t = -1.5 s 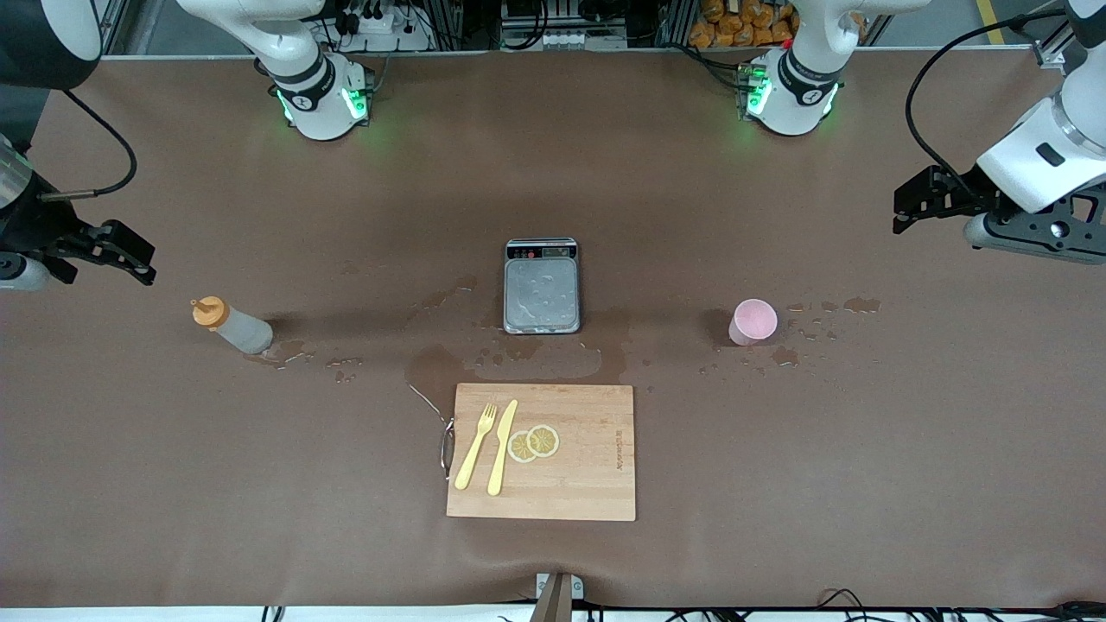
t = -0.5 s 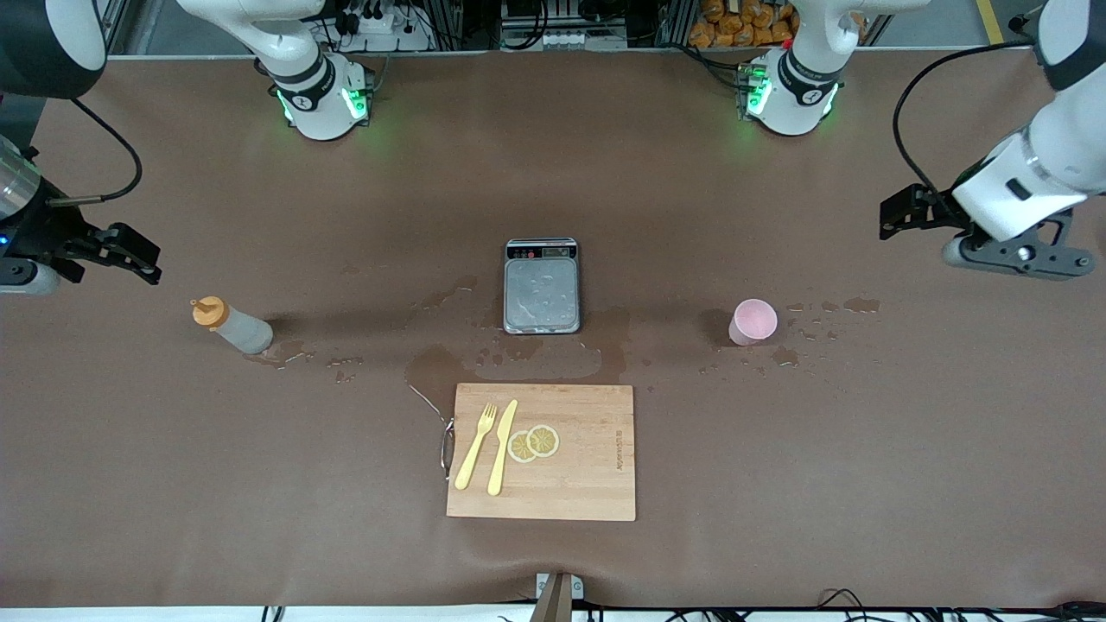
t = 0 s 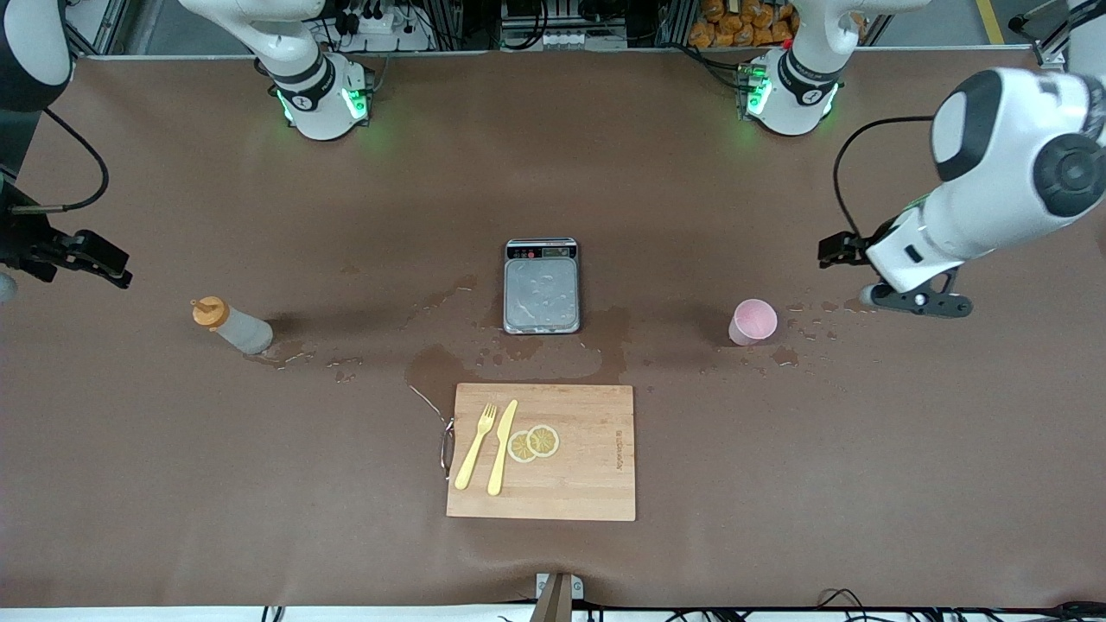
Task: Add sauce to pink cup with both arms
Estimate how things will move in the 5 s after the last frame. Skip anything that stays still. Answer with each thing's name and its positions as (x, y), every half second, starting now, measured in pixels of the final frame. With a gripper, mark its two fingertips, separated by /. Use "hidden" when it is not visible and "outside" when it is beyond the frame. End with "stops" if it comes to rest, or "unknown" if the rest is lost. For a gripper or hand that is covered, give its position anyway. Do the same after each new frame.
pink cup: (752, 321) (752, 321) (752, 321) (752, 321) (752, 321) (752, 321) (753, 323) (758, 332) (749, 333) (688, 309) (616, 289)
robot's left gripper: (825, 262)/(881, 270) (798, 280)/(849, 286) (784, 297)/(833, 301) (767, 313)/(815, 315) (759, 317)/(806, 319) (751, 323)/(795, 325) (759, 329)/(768, 329) (771, 343)/(773, 344) (770, 334)/(772, 334) (704, 307)/(706, 307) (632, 283)/(634, 282)
robot's right gripper: (56, 277)/(126, 282) (29, 277)/(95, 288) (6, 282)/(67, 303) outside/(32, 307) (61, 265)/(71, 316) (104, 262)/(102, 313) (139, 275)/(134, 324) (170, 302)/(162, 349) (197, 313)/(189, 359) (219, 310)/(214, 355) (232, 307)/(228, 351)

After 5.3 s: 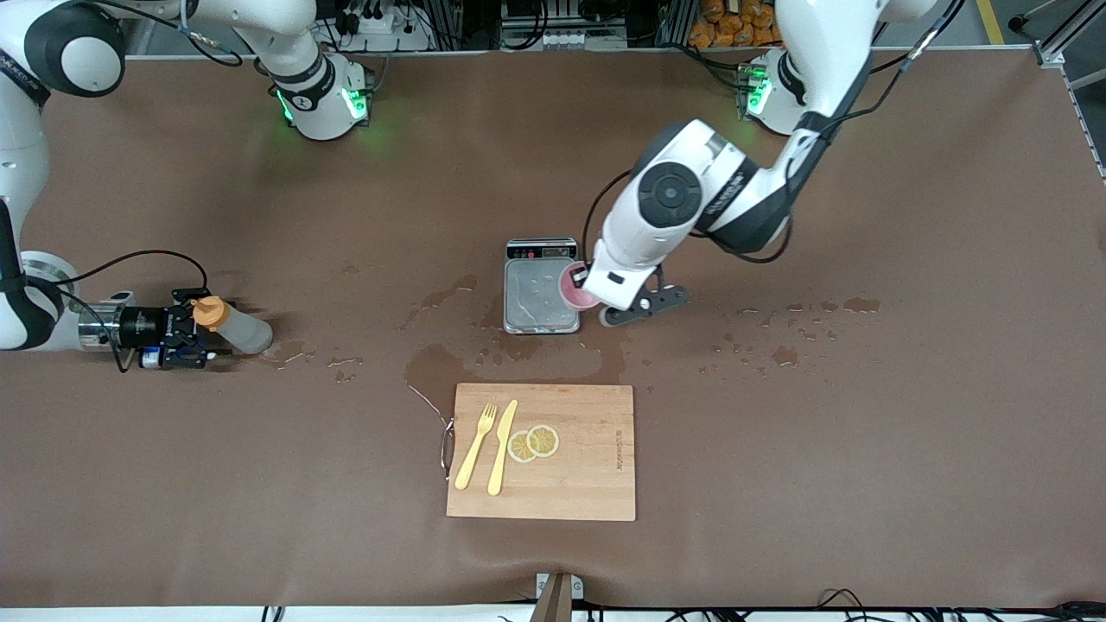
pink cup: (582, 287) (549, 290) stops
sauce bottle with orange cap: (235, 327) (235, 327) (235, 327) (232, 332) (229, 337) (234, 345) (243, 354) (274, 360) (334, 360) (377, 342) (417, 321)
robot's left gripper: (597, 282)/(599, 282) (559, 283)/(560, 283) (558, 284)/(560, 283) (551, 285)/(563, 279) (537, 294)/(578, 275) (537, 299)/(579, 279) (557, 309)/(601, 287) (605, 324)/(652, 301) (664, 316)/(719, 303) (762, 311)/(822, 312) (804, 299)/(865, 304)
robot's right gripper: (235, 306)/(232, 350) (241, 307)/(239, 350) (247, 309)/(246, 348) (249, 319)/(248, 343) (243, 325)/(242, 349) (248, 334)/(248, 359) (256, 341)/(258, 368) (286, 346)/(287, 374) (333, 346)/(334, 369) (376, 332)/(374, 355) (425, 310)/(422, 330)

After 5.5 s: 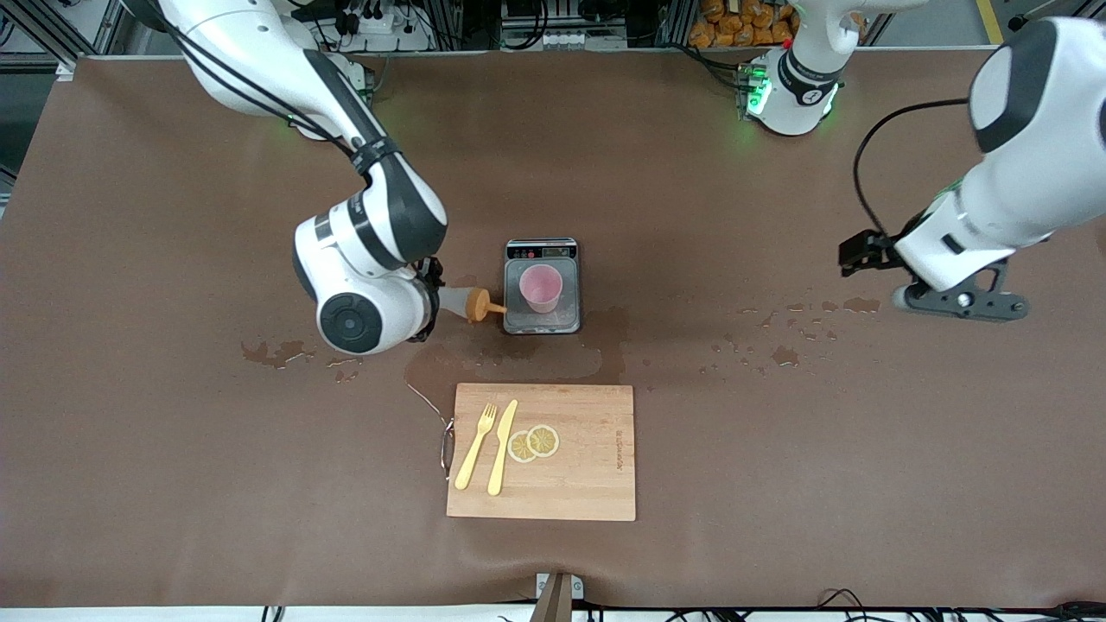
sauce bottle with orange cap: (454, 301) (456, 280) (452, 271) (454, 270) (460, 268) (467, 269) (469, 272) (464, 288) (399, 299) (293, 302) (239, 293)
robot's left gripper: (845, 272)/(910, 279) (883, 235)/(952, 242) (892, 219)/(963, 227) (899, 221)/(971, 228) (896, 226)/(968, 235) (900, 228)/(973, 236) (901, 228)/(974, 236) (901, 228)/(974, 236) (886, 224)/(960, 233) (882, 217)/(956, 227) (893, 218)/(966, 227)
robot's right gripper: (440, 283)/(437, 302) (443, 257)/(440, 276) (429, 247)/(425, 266) (434, 248)/(430, 266) (438, 243)/(434, 262) (443, 247)/(440, 265) (447, 249)/(443, 268) (448, 265)/(445, 285) (422, 287)/(421, 310) (313, 285)/(317, 309) (230, 268)/(238, 290)

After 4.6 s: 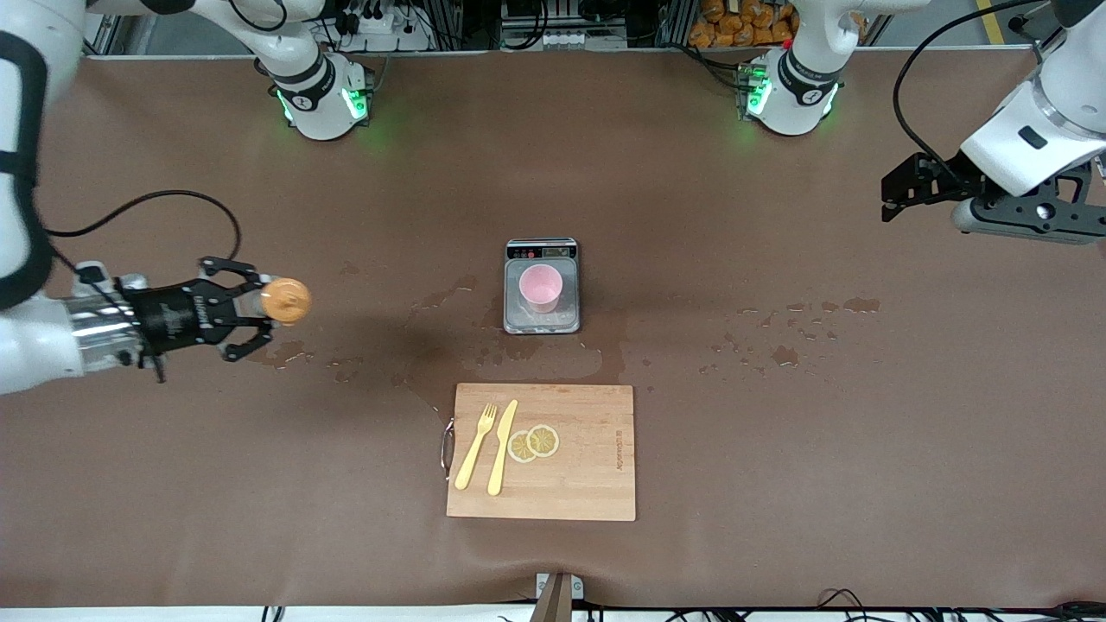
sauce bottle with orange cap: (273, 302) (231, 291) (211, 290) (228, 306) (235, 313) stops
robot's right gripper: (291, 281)/(296, 305) (223, 266)/(230, 287) (223, 274)/(228, 291) (242, 298)/(245, 314) (248, 301)/(251, 317) (242, 297)/(247, 328) (194, 294)/(207, 335) (180, 290)/(209, 330) (200, 287)/(243, 318) (218, 270)/(274, 291) (149, 255)/(211, 261)

